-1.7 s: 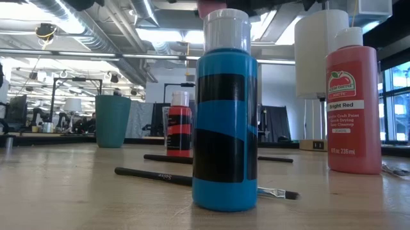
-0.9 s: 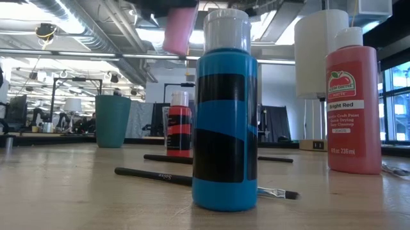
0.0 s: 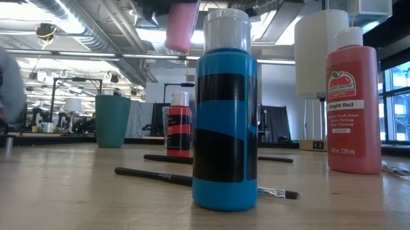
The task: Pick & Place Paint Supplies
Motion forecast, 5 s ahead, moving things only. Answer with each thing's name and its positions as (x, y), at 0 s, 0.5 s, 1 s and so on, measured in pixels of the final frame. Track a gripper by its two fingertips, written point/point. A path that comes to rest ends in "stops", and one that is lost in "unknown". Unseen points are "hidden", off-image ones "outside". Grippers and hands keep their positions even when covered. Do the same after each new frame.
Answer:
pink paint bottle: (183, 19) (184, 19) (184, 18) (184, 18) (197, 18) (232, 16) (263, 22) (256, 42) (252, 54) hidden hidden
robot's left gripper: (193, 4)/outside (194, 2)/outside (194, 1)/outside (194, 1)/outside (193, 2)/outside (183, 11)/(190, 11) (178, 23)/(183, 27) (175, 39)/(180, 44) (172, 53)/(175, 57) stops
robot's right gripper: outside outside outside outside outside outside outside (266, 7)/(269, 13) (241, 47)/(245, 50) (243, 61)/(248, 63) (238, 70)/(243, 72)

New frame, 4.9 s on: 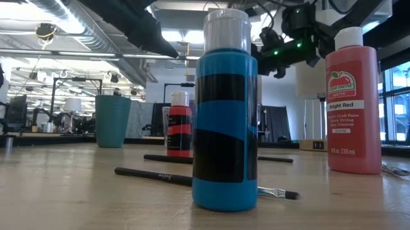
robot's left gripper: (173, 51)/(177, 55) (173, 51)/(178, 55) (173, 52)/(178, 54) (174, 52)/(178, 54) (173, 52)/(178, 54) (173, 53)/(178, 55) (174, 53)/(178, 55) (173, 53)/(177, 55) (176, 25)/(172, 30) outside (208, 39)/(188, 33)
robot's right gripper: (238, 68)/(243, 70) (237, 81)/(242, 82) (236, 84)/(241, 86) (236, 86)/(241, 88) (235, 93)/(240, 94) (235, 95)/(241, 96) (233, 92)/(241, 94) (229, 70)/(236, 73) (230, 27)/(235, 32) outside/(245, 5) outside

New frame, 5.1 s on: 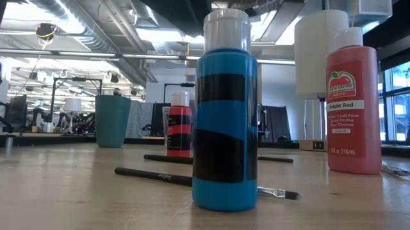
black paintbrush: (194, 161) (194, 161) (194, 161) (194, 161) (194, 161) (194, 161) (192, 158) (191, 140) (187, 82) (179, 1) (147, 2)
robot's left gripper: (215, 40)/(198, 35) (231, 72)/(221, 68) (237, 103)/(232, 103) (239, 138)/(235, 142) (232, 158)/(227, 162) (232, 158)/(229, 161) (227, 168)/(227, 168) (226, 157)/(226, 157) (281, 35)/(281, 35) outside outside

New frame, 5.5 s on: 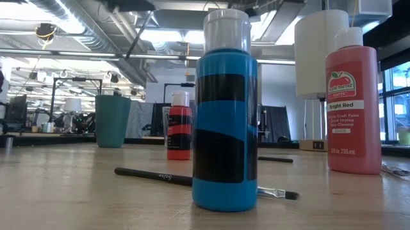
black paintbrush: (139, 34) (126, 59) (117, 79) (115, 84) (114, 118) stops
robot's left gripper: (153, 9)/(153, 9) (131, 40)/(131, 40) (124, 61)/(124, 61) (124, 64)/(124, 64) (123, 64)/(130, 60) (155, 17)/(157, 6) (188, 18)/(183, 8) (194, 37)/(190, 25) (191, 34)/(184, 19) (196, 64)/(179, 47) (201, 75)/(189, 59)

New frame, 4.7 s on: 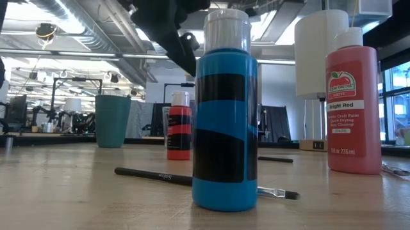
robot's left gripper: (196, 73)/(182, 56) (197, 79)/(190, 63) (191, 86)/(186, 78) (192, 86)/(185, 80) (189, 87)/(184, 77) (188, 98)/(182, 89) (187, 100)/(182, 92) (184, 107)/(180, 101) (185, 106)/(181, 100) (184, 112)/(180, 107) (185, 111)/(180, 107)

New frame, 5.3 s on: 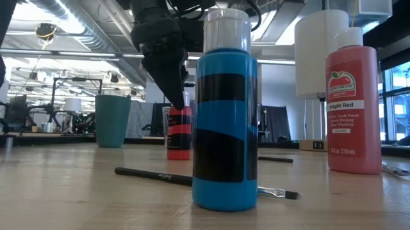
small red paint bottle with black tape: (179, 126) (179, 126) (177, 116) (180, 74) (180, 69) (181, 74) (182, 84) (182, 88) (181, 94) (180, 104) (180, 109)
robot's left gripper: (184, 111)/(181, 107) (182, 111)/(181, 108) (183, 101)/(180, 97) (184, 46)/(181, 42) (185, 48)/(185, 45) (182, 66)/(184, 64) (181, 78)/(183, 77) (182, 79)/(184, 77) (181, 85)/(183, 84) (180, 96)/(182, 95) (181, 102)/(183, 101)

